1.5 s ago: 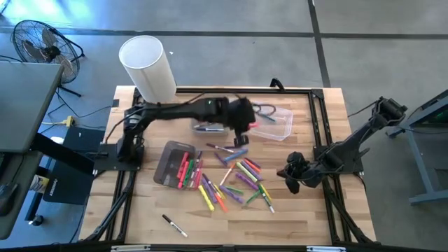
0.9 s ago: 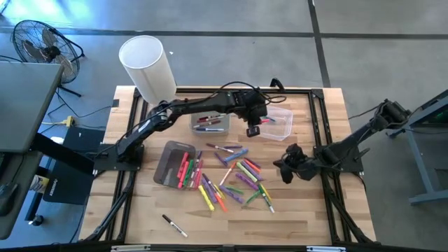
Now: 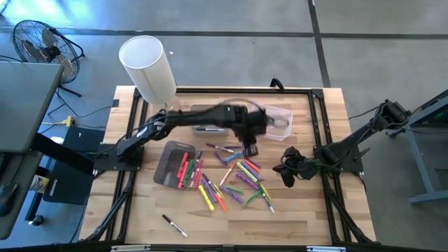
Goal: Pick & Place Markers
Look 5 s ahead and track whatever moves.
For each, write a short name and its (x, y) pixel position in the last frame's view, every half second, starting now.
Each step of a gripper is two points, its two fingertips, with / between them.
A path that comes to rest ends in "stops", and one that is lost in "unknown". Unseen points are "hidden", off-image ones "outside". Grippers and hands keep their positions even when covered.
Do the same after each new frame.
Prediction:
dark grey container: (174, 165) (174, 165) (174, 165) (175, 164) (172, 161) (168, 156) (166, 153) stops
robot's left gripper: (254, 144)/(254, 144) (245, 178)/(245, 178) (223, 182)/(223, 182) (199, 191)/(199, 191) (185, 189)/(185, 189) (172, 184)/(172, 184) (174, 176)/(174, 176) (189, 174)/(189, 174) (192, 177)/(192, 177) (190, 173)/(190, 173) (189, 169)/(189, 169)
robot's right gripper: (272, 170)/(272, 170) (274, 174)/(274, 174) (273, 171)/(273, 171) (270, 165)/(270, 165) (267, 161)/(267, 161) (265, 154)/(265, 154) (257, 154)/(257, 154) (236, 158)/(236, 158) (235, 159)/(234, 155) (238, 157)/(237, 152) (241, 156)/(240, 152)

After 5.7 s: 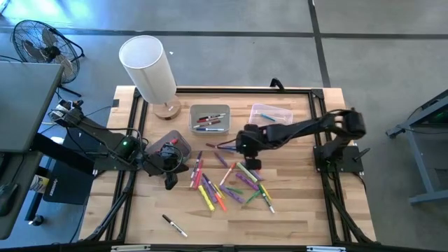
thick blue marker: (235, 148) (222, 144) (210, 139) (196, 142) (183, 145) (169, 149) stops
robot's left gripper: (189, 169)/(189, 169) (193, 157)/(193, 157) (190, 154)/(190, 154) (176, 148)/(176, 148) (171, 152)/(171, 152) (178, 163)/(178, 163) (181, 190)/(181, 190) (175, 220)/(173, 226) (175, 221)/(172, 228) (174, 220)/(173, 224) (185, 210)/(185, 211)
robot's right gripper: (243, 152)/(243, 150) (241, 147)/(242, 144) (222, 147)/(223, 144) (181, 145)/(182, 143) (178, 155)/(180, 149) (206, 158)/(206, 156) (251, 177)/(251, 176) (270, 182)/(270, 182) stops

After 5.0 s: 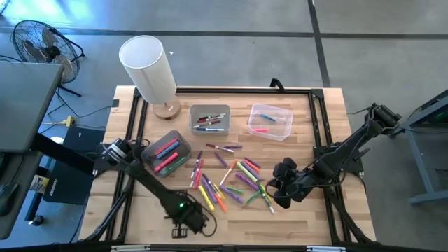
thick yellow marker: (206, 198) (225, 183) stops
orange highlighter: (221, 202) (237, 191) stops
thick purple marker: (209, 190) (226, 177) stops
robot's left gripper: (185, 210)/(185, 211) (200, 181)/(200, 182) (211, 137)/(211, 138) (212, 118)/(212, 119) (210, 118)/(211, 121) (224, 129)/(225, 133) (221, 178)/(221, 179) (207, 183)/(207, 183) (193, 168)/(193, 168) (189, 169)/(189, 169) (189, 169)/(189, 169)
robot's right gripper: (269, 185)/(269, 185) (272, 192)/(272, 192) (270, 184)/(270, 184) (262, 163)/(262, 163) (261, 156)/(261, 156) (263, 164)/(263, 164) (266, 173)/(266, 173) (275, 184)/(275, 184) (270, 189)/(270, 189) (266, 192)/(266, 192) (263, 193)/(267, 190)

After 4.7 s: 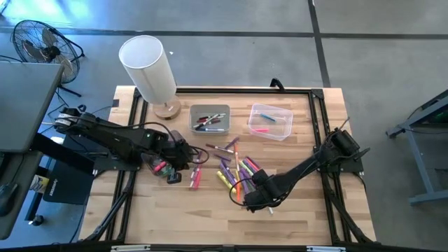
robot's left gripper: (189, 169)/(189, 169) (189, 170)/(189, 170) (189, 171)/(189, 171) (192, 167)/(192, 167) (203, 158)/(203, 158) (210, 149)/(210, 149) (210, 149)/(210, 149) (209, 147)/(209, 148) (209, 143)/(210, 148) (211, 150)/(210, 156) (220, 173)/(217, 179)
robot's right gripper: (265, 192)/(266, 192) (265, 192)/(269, 189) (268, 193)/(271, 191) (276, 187)/(277, 187) (275, 154)/(276, 153) (266, 120)/(267, 119) (266, 124)/(267, 122) (268, 123)/(270, 120) (269, 126)/(273, 124) (270, 148)/(273, 146) (278, 170)/(281, 167)

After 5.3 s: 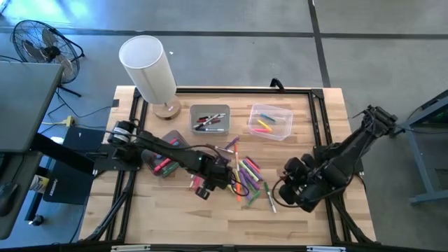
thick yellow marker: (227, 182) (227, 182) (227, 182) (227, 182) (219, 180) (197, 158) (175, 151) (168, 154) hidden hidden hidden
robot's left gripper: (221, 179)/(218, 184) (224, 177)/(221, 183) (223, 181)/(221, 187) (219, 187)/(218, 189) (215, 188)/(214, 191) (201, 158)/(201, 161) (171, 154)/(172, 155) (164, 151)/(169, 157) (173, 143)/(176, 149) (191, 160)/(191, 160) (197, 168)/(197, 168)
robot's right gripper: (281, 177)/(284, 173) (282, 180)/(285, 176) (282, 179)/(284, 175) (281, 178)/(284, 174) (281, 177)/(283, 173) (277, 172)/(280, 168) (268, 163)/(271, 160) (265, 157)/(268, 155) (264, 156)/(268, 154) (264, 162)/(265, 162) (262, 183)/(263, 183)

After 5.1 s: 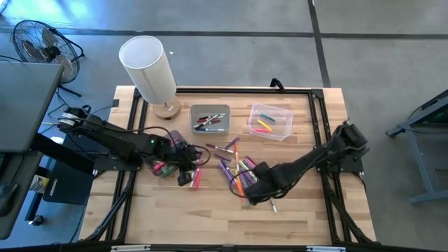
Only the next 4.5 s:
green-capped white marker: (270, 197) (271, 197) (271, 194) (267, 178) (258, 161) (234, 136) (214, 117) (215, 124) stops
robot's left gripper: (197, 169)/(197, 169) (195, 171)/(195, 171) (195, 171)/(195, 171) (195, 173)/(195, 173) (201, 169)/(201, 169) (206, 156)/(206, 156) (205, 158)/(205, 158) (204, 165)/(204, 165) (202, 169)/(202, 169) (206, 161)/(208, 166)
robot's right gripper: (266, 188)/(266, 188) (267, 194)/(272, 192) (273, 194)/(274, 193) (272, 186)/(273, 186) (256, 155)/(257, 155) (224, 115)/(225, 115) (216, 119)/(216, 118) (216, 121)/(217, 117) (228, 121)/(229, 118) (256, 150)/(256, 150)

